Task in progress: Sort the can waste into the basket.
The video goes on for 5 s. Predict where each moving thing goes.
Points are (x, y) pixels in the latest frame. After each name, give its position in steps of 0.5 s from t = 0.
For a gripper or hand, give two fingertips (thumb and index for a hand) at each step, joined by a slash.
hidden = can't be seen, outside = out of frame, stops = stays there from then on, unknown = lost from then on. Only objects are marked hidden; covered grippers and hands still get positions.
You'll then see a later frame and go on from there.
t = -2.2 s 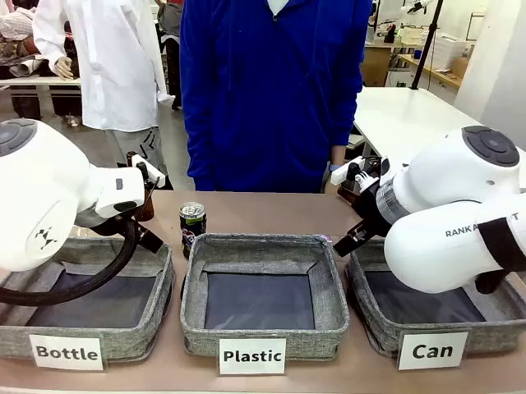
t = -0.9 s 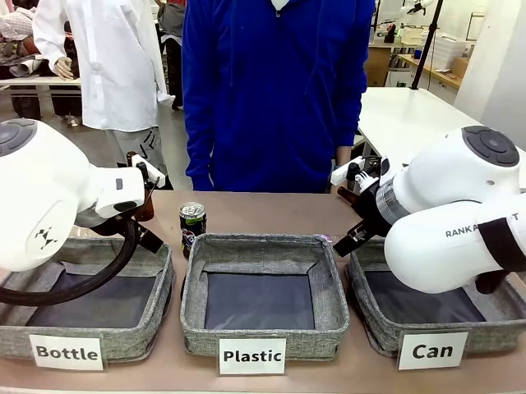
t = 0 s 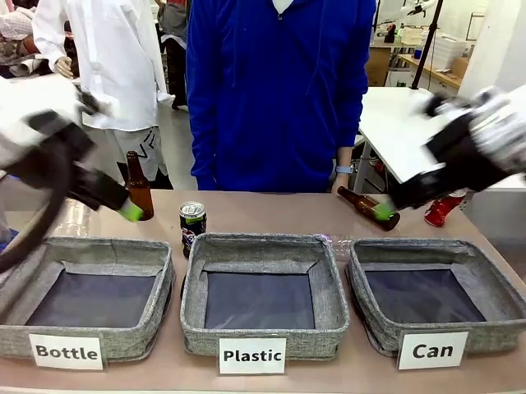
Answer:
brown glass bottle: (140, 189) (140, 189) (140, 189) (144, 187) (150, 183) (156, 179) (126, 221) (97, 264) (88, 290) (92, 295) (92, 295)
hand on the left: outside outside (210, 187)/(203, 193) (196, 183)/(192, 194) (175, 176)/(173, 196) (153, 168)/(154, 198) (136, 210)/(117, 231) (120, 252)/(81, 265) (121, 261)/(70, 269) (155, 215)/(127, 222) (197, 172)/(191, 177)
hand on the right: (332, 195)/(338, 201) (330, 195)/(337, 201) (330, 195)/(336, 201) (329, 194)/(336, 201) (329, 194)/(335, 200) (329, 193)/(334, 199) (328, 193)/(334, 198) (327, 192)/(334, 196) (325, 192)/(332, 196) (318, 194)/(325, 199) (308, 194)/(315, 201)
robot's left gripper: (130, 215)/(98, 205) outside outside outside outside outside outside outside outside outside outside
robot's right gripper: (414, 206)/(382, 213) outside outside outside outside outside outside outside (505, 196)/(488, 221) (497, 199)/(478, 218) (495, 198)/(476, 218)

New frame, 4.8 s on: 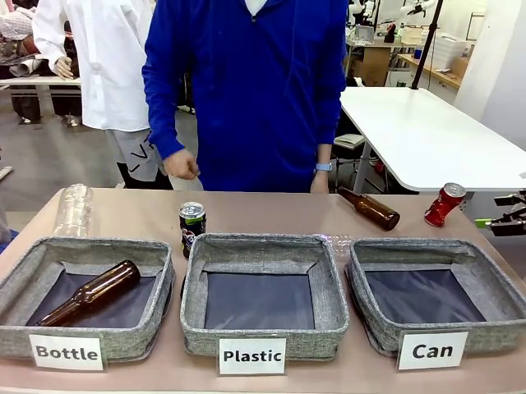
crushed red can: (444, 205) (444, 205) (444, 205) (444, 205) (444, 205) (444, 205) (446, 201) (458, 190) (477, 188) (488, 211) (483, 233)
small plastic bottle with blue cap: (335, 247) (335, 247) (335, 247) (335, 247) (335, 247) (335, 247) (334, 247) (318, 229) (292, 197) (289, 200) (279, 236)
hand on the right: (312, 195)/(319, 201) (302, 194)/(310, 200) (296, 194)/(304, 200) (294, 194)/(302, 201) (290, 184)/(298, 192) (290, 188)/(301, 202) (302, 227)/(320, 242) (304, 219)/(312, 237) (296, 191)/(289, 214) (301, 195)/(284, 218) (308, 208)/(292, 237)
robot's right gripper: (498, 198)/(478, 217) (486, 200)/(471, 218) (482, 196)/(469, 208) (464, 199)/(452, 211) (451, 194)/(439, 205) (446, 192)/(435, 200) (437, 194)/(437, 194) (452, 182)/(448, 185) (462, 183)/(461, 189) (476, 224)/(480, 232) (475, 229)/(479, 237)

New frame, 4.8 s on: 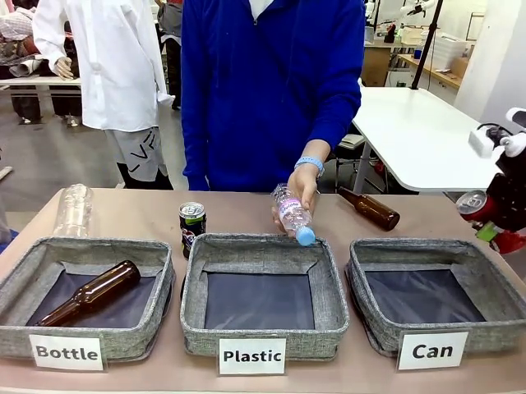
crushed red can: (491, 222) (472, 250) (464, 269) (456, 283) (438, 297) stops
small plastic bottle with blue cap: (292, 213) (259, 269) (240, 303) (245, 303) stops
hand on the right: (306, 207)/(289, 235) (310, 209)/(297, 240) (311, 206)/(298, 237) (300, 187)/(287, 207) (289, 175)/(286, 186) (295, 194)/(303, 200) (293, 195)/(301, 202) (294, 195)/(302, 202) (306, 195)/(318, 199) (372, 172)/(386, 185) (358, 209)/(391, 213)
robot's left gripper: outside outside outside outside outside outside outside outside outside outside (108, 210)/(98, 212)
robot's right gripper: (476, 229)/(480, 237) (454, 250)/(459, 260) (457, 278)/(461, 289) (460, 271)/(467, 292) (455, 256)/(468, 290) (445, 238)/(450, 248) (444, 216)/(450, 193) (441, 221)/(445, 199) stops

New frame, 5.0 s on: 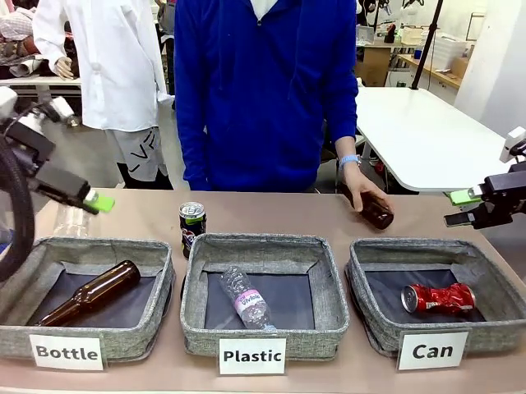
brown glass bottle: (367, 206) (312, 178) (256, 158) (202, 181) (145, 245) (126, 288) (130, 301) stops
hand on the left: outside outside (268, 143)/(257, 179) (212, 167)/(191, 192) (165, 225)/(120, 247) (153, 259)/(104, 282) (159, 253)/(115, 278) (171, 209)/(149, 223) outside outside outside
hand on the right: (358, 209)/(391, 213) (315, 187)/(327, 191) (283, 173)/(277, 175) (292, 188)/(288, 183) (311, 191)/(315, 192) (317, 192)/(324, 194) (314, 192)/(321, 195) (305, 194)/(313, 199) (297, 195)/(305, 201) (293, 195)/(302, 201) (298, 196)/(305, 203)
robot's left gripper: (108, 210)/(98, 212) (119, 188)/(99, 175) (127, 196)/(108, 184) (100, 181)/(85, 172) outside outside outside (52, 180)/(48, 166) (71, 180)/(64, 164) (96, 196)/(94, 175) (142, 213)/(150, 180)

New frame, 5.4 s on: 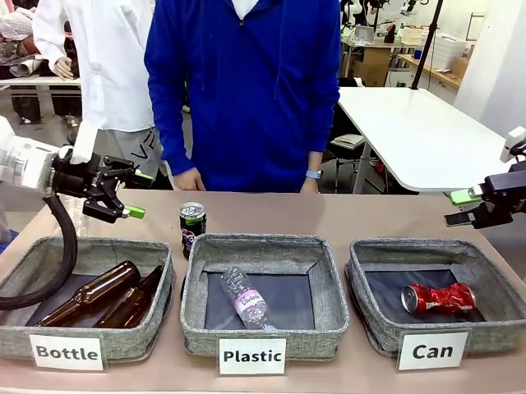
small plastic bottle with blue cap: (247, 302) (247, 302) (247, 302) (247, 302) (246, 299) (242, 291) (239, 284) stops
large clear plastic bottle: (73, 218) (73, 218) (76, 218) (168, 180) (232, 178) (253, 231) (274, 285) (282, 307) stops
hand on the left: (203, 190)/(193, 195) (113, 199)/(69, 184) (100, 214)/(58, 213) (179, 164)/(162, 193) (234, 140)/(230, 186) (253, 154)/(244, 198) (273, 168)/(257, 210) outside outside outside outside
hand on the right: (301, 197)/(308, 204) (313, 198)/(320, 206) (316, 198)/(322, 206) (315, 198)/(321, 206) (314, 198)/(320, 206) (313, 198)/(320, 206) (313, 198)/(320, 205) (306, 197)/(314, 205) (296, 197)/(304, 204) (290, 196)/(298, 203) (290, 195)/(299, 203)
robot's left gripper: (144, 215)/(152, 183) (100, 198)/(110, 166) outside outside (31, 170)/(28, 142) (84, 170)/(79, 145) (112, 181)/(110, 155) (74, 180)/(77, 152) (62, 196)/(67, 166) (132, 216)/(140, 186) (163, 232)/(175, 205)

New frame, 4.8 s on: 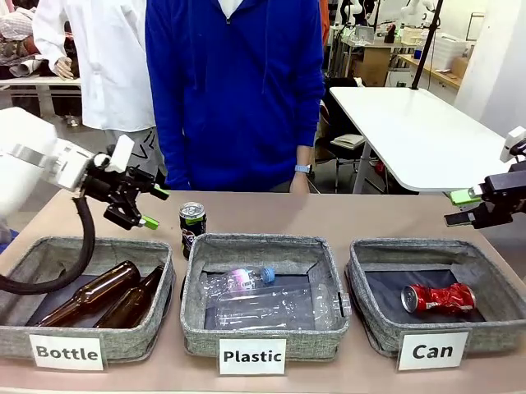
black and green soda can: (194, 231) (194, 231) (194, 231) (194, 231) (195, 231) (188, 221) (143, 178) (84, 180) (90, 185) (279, 189) (383, 186)
hand on the right: (290, 195)/(298, 202) (291, 196)/(299, 204) (300, 196)/(308, 204) (309, 197)/(316, 204) (321, 198)/(327, 205) (335, 199)/(341, 207) (338, 200)/(344, 208) (325, 200)/(332, 207) (323, 199)/(330, 206) (326, 197)/(333, 204) outside
robot's left gripper: (158, 227)/(169, 199) (169, 235)/(181, 210) (181, 240)/(193, 216) (192, 244)/(203, 225) (199, 242)/(204, 231) (201, 234)/(204, 229) (165, 180)/(166, 177) (86, 202)/(90, 198) (111, 197)/(115, 194) (291, 208)/(293, 204) (395, 211)/(397, 207)
robot's right gripper: (445, 220)/(449, 198) (445, 220)/(449, 198) (445, 220)/(449, 198) (445, 220)/(449, 198) (445, 220)/(449, 198) (445, 220)/(449, 198) (445, 220)/(449, 198) (445, 220)/(449, 199) (448, 219)/(452, 198) outside outside

